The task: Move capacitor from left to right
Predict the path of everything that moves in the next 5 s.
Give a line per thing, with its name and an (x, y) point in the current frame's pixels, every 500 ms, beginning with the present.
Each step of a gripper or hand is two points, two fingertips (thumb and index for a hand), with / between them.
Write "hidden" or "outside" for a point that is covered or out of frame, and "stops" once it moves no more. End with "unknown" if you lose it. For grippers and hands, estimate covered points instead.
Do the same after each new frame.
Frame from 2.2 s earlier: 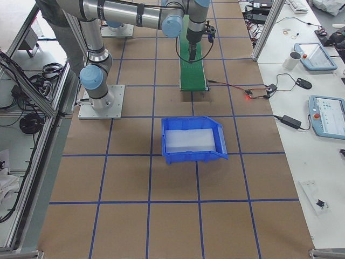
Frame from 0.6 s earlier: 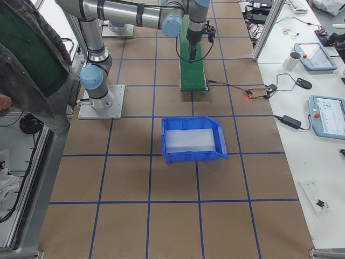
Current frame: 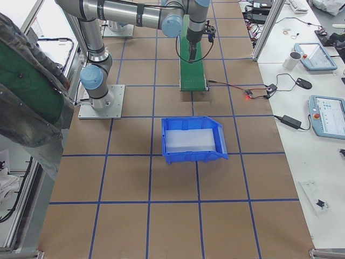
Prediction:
human hand on the left: outside outside outside (33, 147)/(35, 154) (29, 147)/(33, 153) (25, 147)/(31, 152) (21, 142)/(29, 146) (18, 126)/(28, 128) (16, 116)/(28, 116) outside outside
robot's left gripper: outside outside outside outside outside outside outside outside/(165, 0) outside/(164, 2) stops

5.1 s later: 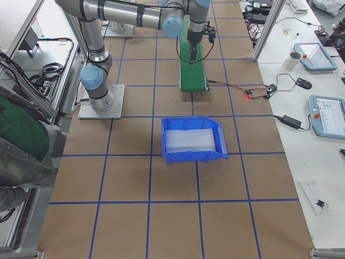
robot's left gripper: outside/(162, 1) outside/(165, 1) outside/(168, 2) outside/(167, 2) outside/(166, 2) outside/(165, 2) outside/(164, 0) outside outside outside outside/(181, 0)

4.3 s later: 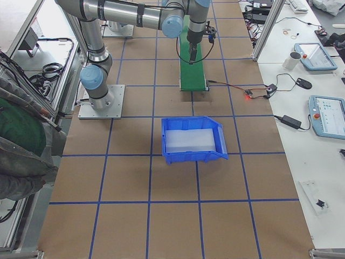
human hand on the left: outside outside outside outside outside (6, 78)/(19, 86) (25, 133)/(33, 138) (36, 154)/(41, 158) (40, 151)/(45, 154) (44, 148)/(48, 150) (41, 149)/(47, 151)
robot's left gripper: outside outside (183, 2)/(183, 5) (185, 9)/(185, 11) (186, 15)/(186, 18) (188, 17)/(188, 19) (193, 16)/(193, 19) (195, 10)/(195, 17) outside/(204, 4) outside/(205, 1) outside

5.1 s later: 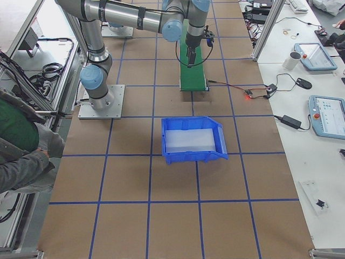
human hand on the left: (41, 149)/(47, 152) (34, 138)/(41, 141) (28, 128)/(36, 131) outside outside outside outside outside outside outside outside
human hand on the right: outside outside (19, 106)/(29, 108) (18, 110)/(26, 113) (14, 118)/(21, 122) (11, 126)/(17, 130) (16, 127)/(21, 131) (28, 123)/(34, 126) (39, 119)/(46, 122) outside outside
robot's right gripper: (188, 58)/(189, 68) (189, 63)/(190, 74) (190, 62)/(191, 73) (190, 61)/(191, 73) (190, 61)/(190, 74) (189, 62)/(189, 75) (189, 62)/(189, 74) (189, 64)/(189, 76) (191, 66)/(191, 78) stops

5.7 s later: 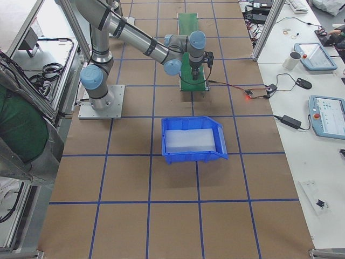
small dark capacitor: hidden hidden hidden (197, 80) (200, 86) (198, 98) (194, 112) (190, 125) (190, 131) (191, 136) (192, 141)
robot's right gripper: (195, 68)/(195, 81) (194, 71)/(194, 82) (194, 77)/(194, 81) (195, 76)/(195, 80) (197, 82)/(197, 87) (195, 102)/(196, 107) (189, 119)/(189, 125) (186, 132)/(187, 138) (188, 138)/(189, 144) (191, 139)/(192, 145) (191, 138)/(192, 146)

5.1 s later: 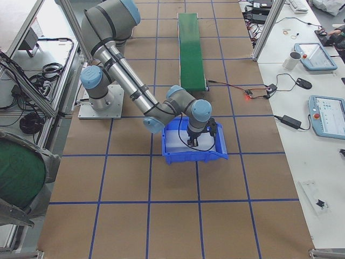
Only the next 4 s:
robot's right gripper: (191, 137)/(192, 146) (192, 129)/(194, 143) (190, 112)/(191, 128) (190, 80)/(190, 95) (192, 58)/(193, 71) (190, 47)/(191, 59) (186, 39)/(187, 50) stops

